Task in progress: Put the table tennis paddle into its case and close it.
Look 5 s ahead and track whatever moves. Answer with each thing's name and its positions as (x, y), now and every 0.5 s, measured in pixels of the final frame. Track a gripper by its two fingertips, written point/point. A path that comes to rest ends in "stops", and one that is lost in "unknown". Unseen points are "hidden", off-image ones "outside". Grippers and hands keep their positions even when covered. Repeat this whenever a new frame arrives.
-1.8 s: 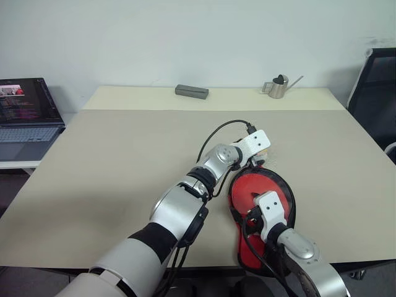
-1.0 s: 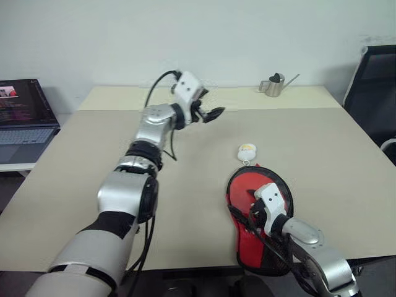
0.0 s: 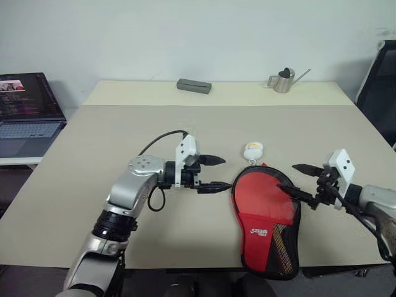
white plush keychain: (253, 151) (253, 151) (253, 151) (253, 151) (253, 151) (250, 151) (248, 151) (248, 149) (261, 145) (282, 155) (309, 163)
left gripper: (226, 161)/(233, 186) (245, 173)/(251, 198) (264, 185)/(269, 210) (268, 190)/(274, 216) (269, 195)/(276, 222) (268, 196)/(275, 224) (266, 195)/(273, 222) (264, 192)/(271, 219) (261, 193)/(267, 219) (260, 193)/(266, 220) (267, 193)/(273, 220)
right gripper: (292, 166)/(277, 185) (298, 151)/(281, 169) (304, 137)/(286, 153) (287, 131)/(269, 144) (271, 131)/(254, 140) (259, 135)/(245, 143) (252, 138)/(239, 148) (247, 142)/(240, 146) (259, 138)/(254, 140) (280, 148)/(275, 150) (307, 155)/(303, 157)

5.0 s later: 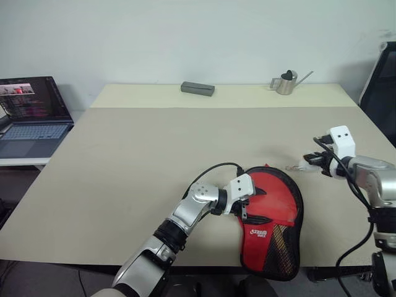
red and black paddle case: (270, 222) (272, 223) (274, 224) (275, 227) (274, 231) (273, 230) (273, 230) (271, 229) (261, 224) (249, 210) (240, 195)
red table tennis paddle: (269, 210) (272, 211) (274, 213) (276, 216) (275, 219) (274, 219) (273, 218) (271, 218) (261, 213) (248, 199) (240, 186)
white plush keychain: (309, 163) (322, 196) (334, 224) (341, 247) (333, 252) (321, 247) (320, 246) (318, 245) (310, 240) (300, 230) (291, 220)
left gripper: (267, 193)/(273, 220) (269, 194)/(275, 220) (272, 195)/(278, 221) (274, 196)/(280, 223) (275, 196)/(280, 223) (271, 186)/(278, 212) (252, 168)/(257, 193) (227, 167)/(230, 191) (212, 171)/(215, 194) (205, 172)/(209, 195) (204, 173)/(208, 195)
right gripper: (307, 155)/(303, 157) (316, 187)/(312, 189) (326, 215)/(321, 219) (331, 236)/(326, 243) (331, 236)/(327, 247) (321, 207)/(315, 219) (302, 179)/(292, 186) (291, 180)/(285, 184) (275, 173)/(272, 176) (258, 159)/(255, 162) (247, 147)/(245, 151)

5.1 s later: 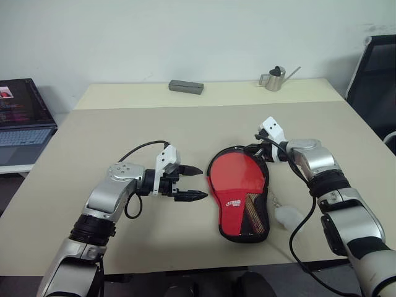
red and black paddle case: (239, 193) (238, 193) (241, 194) (242, 194) (244, 194) (246, 194) (246, 194) (247, 195) (248, 196) (250, 198) (253, 199)
red table tennis paddle: (239, 184) (237, 184) (241, 185) (242, 185) (244, 185) (245, 186) (245, 186) (247, 187) (247, 187) (250, 190) (252, 191)
white plush keychain: (289, 218) (286, 217) (291, 219) (291, 219) (292, 220) (293, 220) (293, 220) (292, 219) (296, 221) (305, 239) (304, 268)
left gripper: (204, 173)/(208, 195) (205, 173)/(209, 195) (215, 167)/(221, 190) (239, 166)/(244, 189) (249, 171)/(253, 195) (252, 175)/(256, 199) (253, 175)/(256, 199) (253, 177)/(257, 200) (252, 178)/(257, 201) (254, 180)/(259, 203) (256, 181)/(261, 204)
right gripper: (246, 146)/(244, 149) (244, 145)/(241, 149) (259, 143)/(247, 152) (288, 165)/(275, 180) (294, 188)/(281, 206) (292, 203)/(279, 223) (292, 208)/(283, 226) (291, 210)/(286, 219) (296, 212)/(291, 220) (305, 230)/(299, 240) (302, 257)/(297, 270)

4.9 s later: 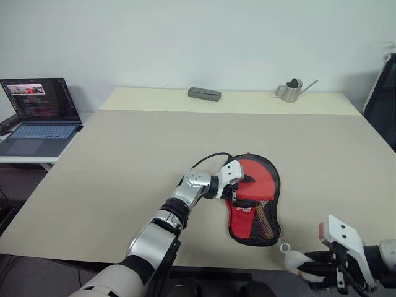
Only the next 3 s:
red and black paddle case: (252, 199) (253, 200) (254, 200) (253, 198) (241, 194) (239, 193) (244, 194)
red table tennis paddle: (252, 191) (253, 191) (254, 191) (253, 190) (240, 186) (238, 184) (244, 185)
white plush keychain: (304, 266) (302, 276) (291, 285) (278, 284) (269, 276) (269, 274) (273, 277)
left gripper: (256, 181)/(260, 204) (256, 181)/(262, 204) (258, 181)/(263, 204) (253, 180)/(257, 203) (217, 169)/(225, 191) (177, 156)/(192, 175) (160, 142)/(179, 160)
right gripper: (303, 255)/(297, 268) (301, 264)/(296, 279) (293, 254)/(292, 277) (291, 211)/(288, 232) (289, 158)/(282, 171) (292, 135)/(282, 144) (303, 129)/(292, 137)

